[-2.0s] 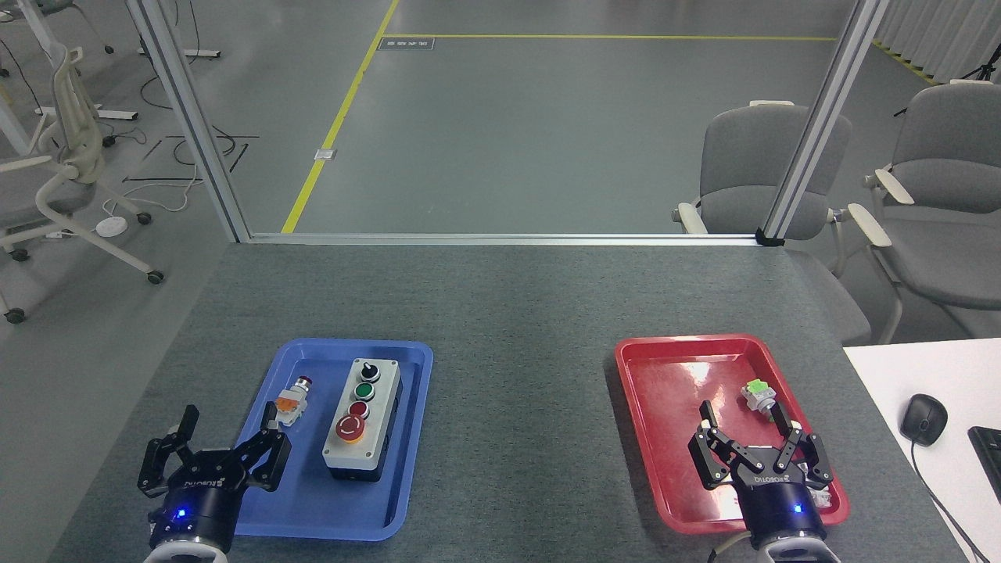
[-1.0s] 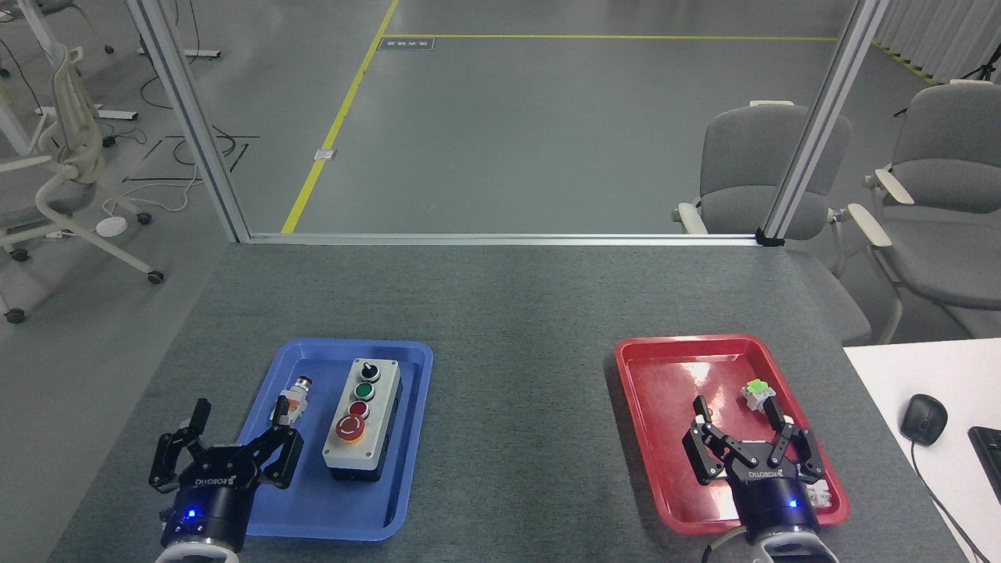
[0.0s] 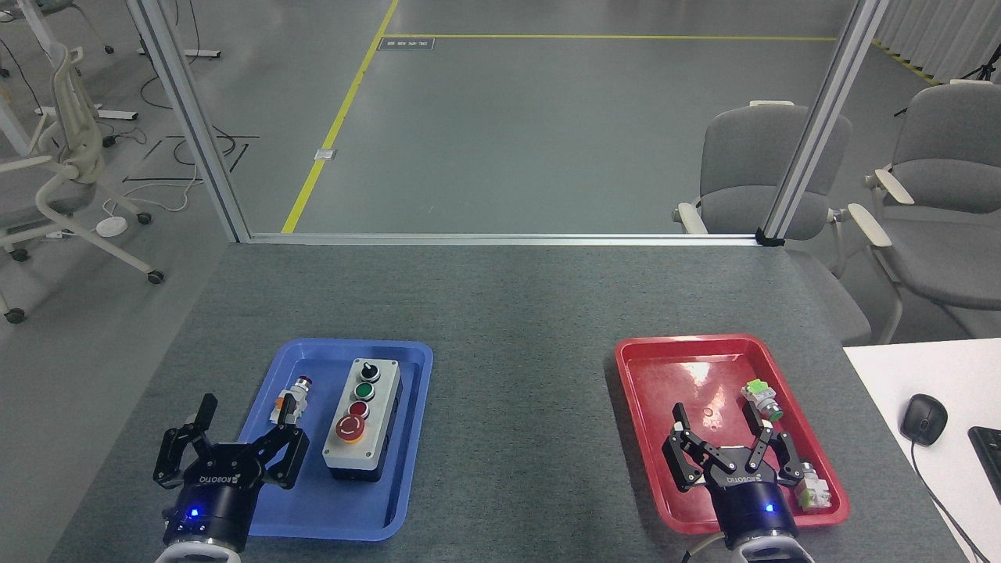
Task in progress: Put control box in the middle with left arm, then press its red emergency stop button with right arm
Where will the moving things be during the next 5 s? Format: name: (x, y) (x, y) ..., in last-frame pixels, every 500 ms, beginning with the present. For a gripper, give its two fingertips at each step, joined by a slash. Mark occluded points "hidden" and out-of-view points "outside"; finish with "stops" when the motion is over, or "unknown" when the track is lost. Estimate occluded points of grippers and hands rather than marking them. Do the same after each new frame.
grey control box with buttons: (361, 418) (361, 418) (361, 418) (361, 418) (361, 418) (360, 418) (364, 416) (366, 412) (362, 385) (475, 384) (518, 404)
robot's left gripper: (210, 395)/(282, 394) (223, 406)/(295, 407) (291, 455)/(359, 469) (313, 456)/(376, 463) (307, 453)/(369, 455) (311, 446)/(371, 446) (331, 439)/(379, 439) (352, 431)/(363, 431) (349, 403)/(349, 403) (467, 404)/(467, 404) (513, 422)/(513, 422)

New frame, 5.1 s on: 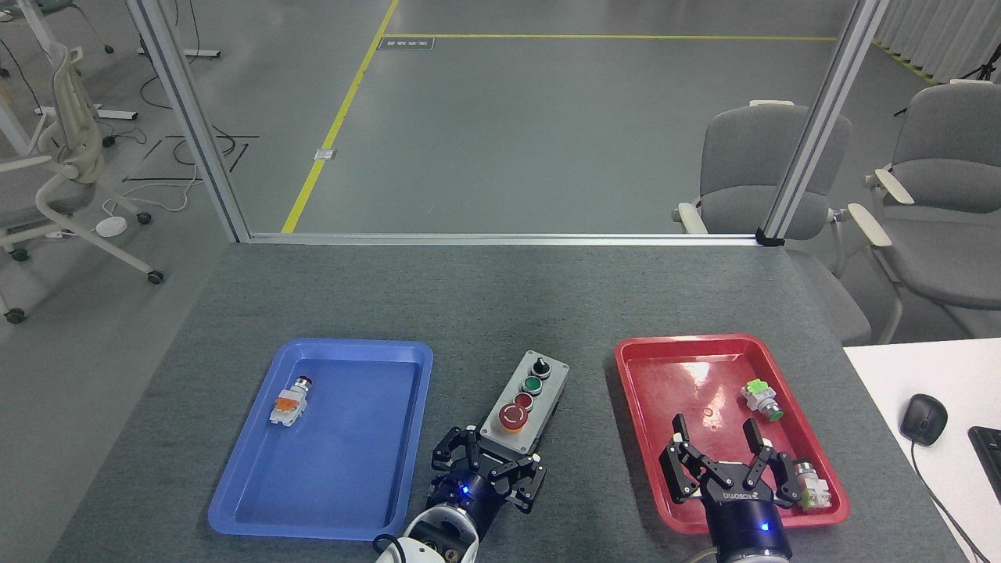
grey control box with buttons: (524, 407) (527, 416) (527, 404) (546, 420) (558, 443) stops
robot's left gripper: (513, 423)/(513, 423) (516, 434)/(517, 434) (491, 416)/(539, 434) (511, 431)/(563, 453) (516, 437)/(573, 461) (482, 449)/(540, 475) (348, 405)/(409, 412) (282, 394)/(343, 387) (265, 387)/(331, 387) stops
robot's right gripper: (743, 417)/(679, 415) (736, 428)/(672, 426) (732, 428)/(670, 426) (729, 428)/(666, 427) (724, 429)/(662, 429) (674, 423)/(649, 425) (610, 432)/(610, 432) (558, 435)/(558, 435) (546, 445)/(546, 445) (550, 435)/(550, 435) (662, 422)/(601, 430)

